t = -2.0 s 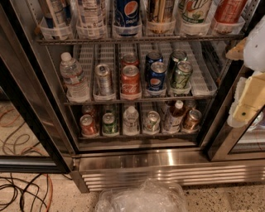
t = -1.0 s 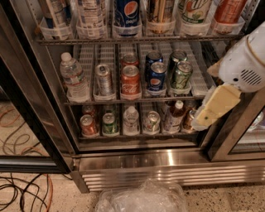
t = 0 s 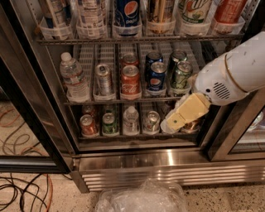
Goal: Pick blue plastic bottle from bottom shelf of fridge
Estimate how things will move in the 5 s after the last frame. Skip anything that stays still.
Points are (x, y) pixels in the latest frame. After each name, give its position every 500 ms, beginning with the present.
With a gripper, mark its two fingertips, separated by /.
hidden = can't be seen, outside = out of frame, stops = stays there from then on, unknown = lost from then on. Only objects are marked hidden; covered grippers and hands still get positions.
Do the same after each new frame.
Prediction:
robot gripper: (166, 129)/(188, 81) (143, 148)/(170, 108) (120, 167)/(152, 135) (105, 171)/(139, 155) (104, 166)/(140, 154) (109, 161)/(146, 151) (120, 154)/(157, 148) (137, 142)/(177, 143) (142, 136)/(184, 139) (143, 134)/(185, 137) (142, 133)/(184, 136)

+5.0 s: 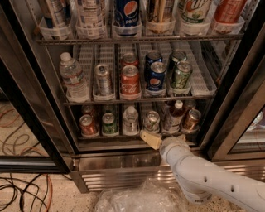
robot gripper: (142, 133)/(184, 136) (146, 130)/(188, 135) (147, 129)/(190, 134) (148, 130)/(187, 136) (154, 129)/(187, 136) (155, 128)/(186, 136) (159, 128)/(188, 137) (162, 127)/(192, 136) (166, 124)/(194, 133) (165, 123)/(195, 132) (164, 122)/(195, 130)

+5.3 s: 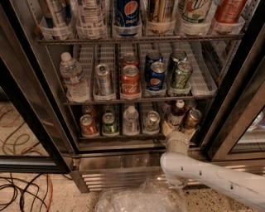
plastic tea bottle with blue label: (175, 117) (175, 117) (176, 117) (176, 117) (176, 116) (179, 117) (182, 118) (184, 119) (187, 120) stops
plastic tea bottle with blue label: (168, 106) (168, 106) (168, 106) (168, 106) (168, 106) (169, 107) (169, 108) (170, 109) (170, 111) (171, 113) (171, 114)
robot gripper: (164, 121)/(195, 129) (164, 121)/(195, 129) (164, 121)/(195, 129) (165, 120)/(195, 129) (165, 120)/(194, 129) (167, 119)/(190, 127) (169, 119)/(188, 126) (171, 118)/(190, 127) (173, 119)/(193, 128) stops

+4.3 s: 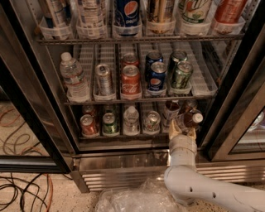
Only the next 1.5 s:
plastic tea bottle with blue label: (187, 121) (187, 121) (185, 126) (183, 131)
robot gripper: (173, 120)/(193, 129) (173, 121)/(193, 129) (170, 127)/(190, 134) (166, 133)/(188, 139)

